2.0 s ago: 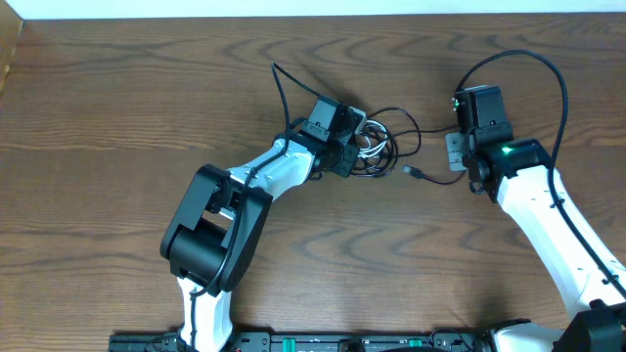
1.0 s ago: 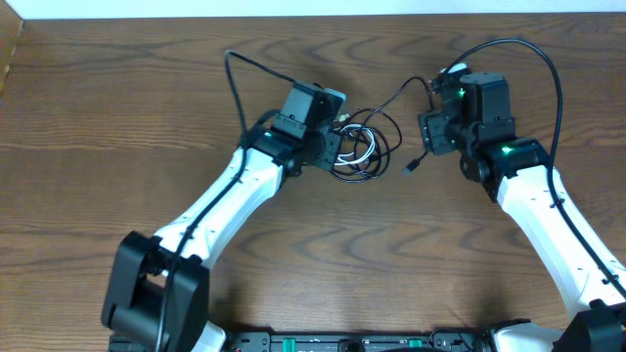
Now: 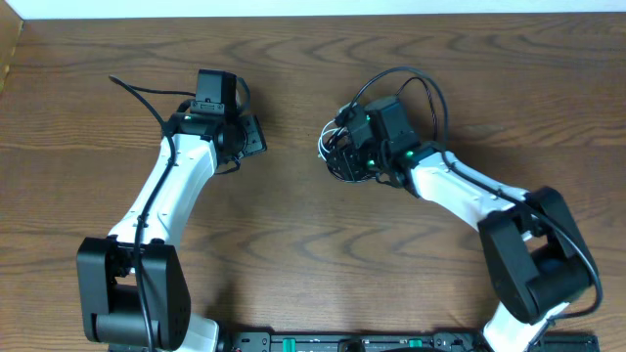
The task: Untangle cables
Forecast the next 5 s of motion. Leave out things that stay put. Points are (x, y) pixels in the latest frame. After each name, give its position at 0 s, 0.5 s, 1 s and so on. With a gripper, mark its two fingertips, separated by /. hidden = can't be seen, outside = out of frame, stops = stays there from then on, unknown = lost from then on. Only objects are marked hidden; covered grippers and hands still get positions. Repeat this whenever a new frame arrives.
robot's right gripper: (327, 159)/(343, 149) (335, 157)/(335, 157) (330, 132)/(341, 126) (340, 141)/(346, 137) (357, 148)/(365, 143) (369, 151)/(372, 150) (370, 153)/(377, 152) (369, 145)/(369, 145) (357, 148)/(357, 148) (348, 158)/(353, 158) (352, 150)/(359, 151)

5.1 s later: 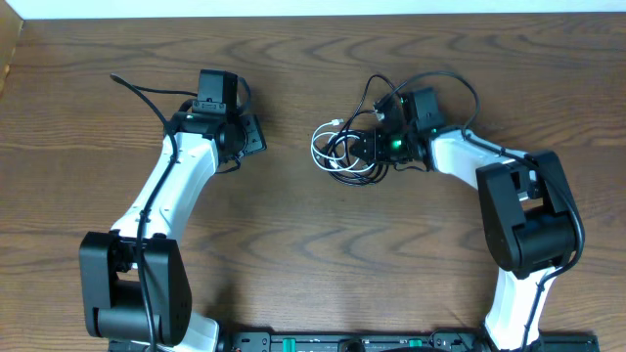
white cable: (337, 149) (337, 148) (335, 148) (361, 138) (387, 128) (419, 119) (460, 110) (409, 124) (382, 142) (388, 141) (415, 124)
black cable bundle: (363, 148) (362, 148) (359, 149) (372, 151) (385, 153) (405, 152) (434, 145) (418, 183) (404, 186) (399, 186) (396, 189)
robot's right gripper: (350, 150)/(358, 152) (335, 155)/(342, 155) (344, 148)/(344, 148) (354, 101)/(354, 101) (377, 83)/(377, 83) (430, 14)/(430, 14) outside (404, 20)/(404, 20) (363, 113)/(363, 113) (361, 69)/(361, 69) (409, 57)/(409, 57)

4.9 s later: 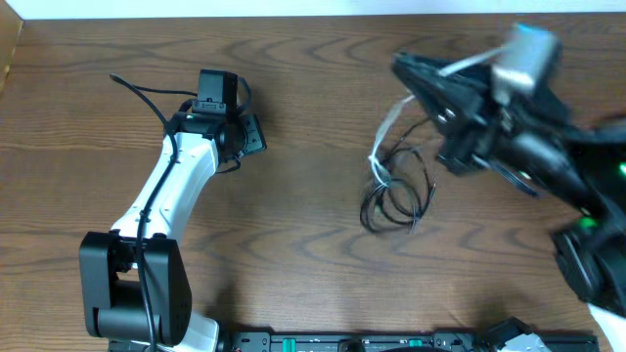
white cable: (409, 120) (438, 139) (439, 116) (466, 126) (546, 118) (560, 141) (532, 153) (498, 160) (451, 161) (413, 160) (394, 162)
robot's right gripper: (400, 64)/(400, 64) (395, 31)/(395, 31) (402, 20)/(402, 20) (483, 1)/(483, 1) (594, 15)/(594, 15) (590, 86)/(590, 86) (534, 113)/(534, 113) (461, 126)/(461, 126) (383, 140)/(383, 140) (339, 160)/(341, 160) (297, 165)/(297, 165)

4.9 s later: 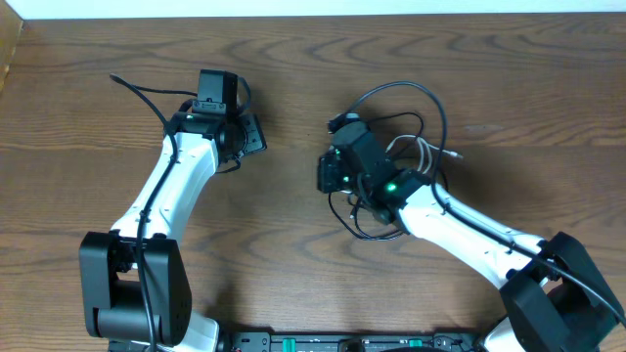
white cable: (400, 160) (372, 169) (376, 167) (378, 162) (379, 158) (377, 161) (376, 162) (374, 160) (371, 157) (384, 137) (438, 130)
robot's right gripper: (315, 162)/(315, 162) (277, 179)/(277, 179) (265, 187)/(304, 162) (280, 175)/(307, 160) (297, 164)/(297, 164) (332, 155)/(359, 148) (354, 126)/(380, 136) (339, 106)/(355, 122) (335, 114)/(335, 114) (342, 98)/(342, 98) (453, 80)/(453, 80)

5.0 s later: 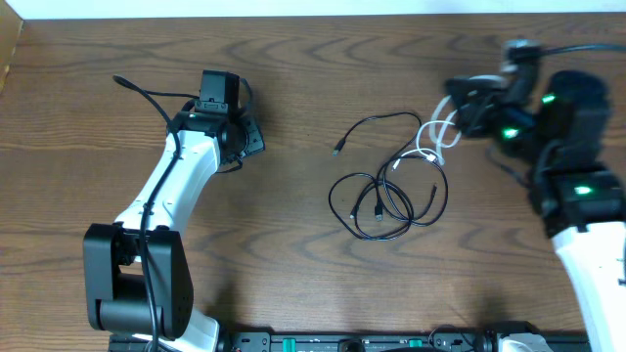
white cable: (438, 130) (523, 135) (608, 178) (591, 167) (600, 166) (606, 164) stops
robot's right gripper: (453, 80)/(453, 80) (601, 46)/(601, 46) outside (566, 126)/(601, 149) (534, 141)/(540, 146) (443, 167)/(451, 171) (367, 186)/(376, 187) (362, 201)/(384, 203) (378, 195)/(398, 195) (386, 198)/(387, 198) (359, 188)/(359, 188)

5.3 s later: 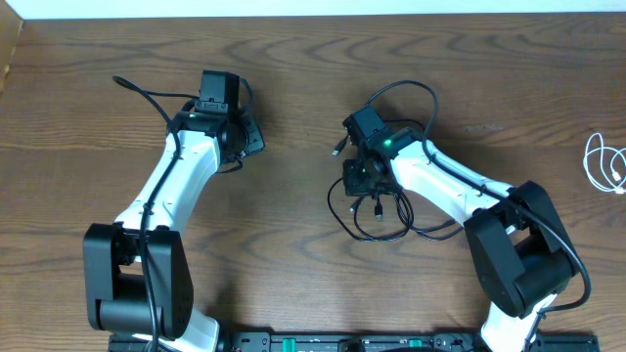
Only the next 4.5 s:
black cable bundle: (397, 192) (397, 192) (396, 193) (384, 181) (326, 150) (315, 158) stops
robot's left gripper: (239, 144)/(254, 139) (239, 145)/(254, 139) (239, 145)/(254, 139) (239, 145)/(254, 139) (239, 145)/(254, 139) (240, 144)/(253, 140) (258, 143)/(260, 142) (277, 144)/(288, 141) (297, 152)/(314, 150) (307, 147)/(308, 146)
robot's right gripper: (356, 188)/(358, 188) (373, 176)/(390, 175) (394, 211)/(403, 211) (379, 198)/(379, 198) (321, 156)/(321, 156) (306, 161)/(325, 159) (323, 132)/(357, 135) (381, 136)/(424, 143) (418, 144)/(461, 155) (417, 145)/(461, 155)

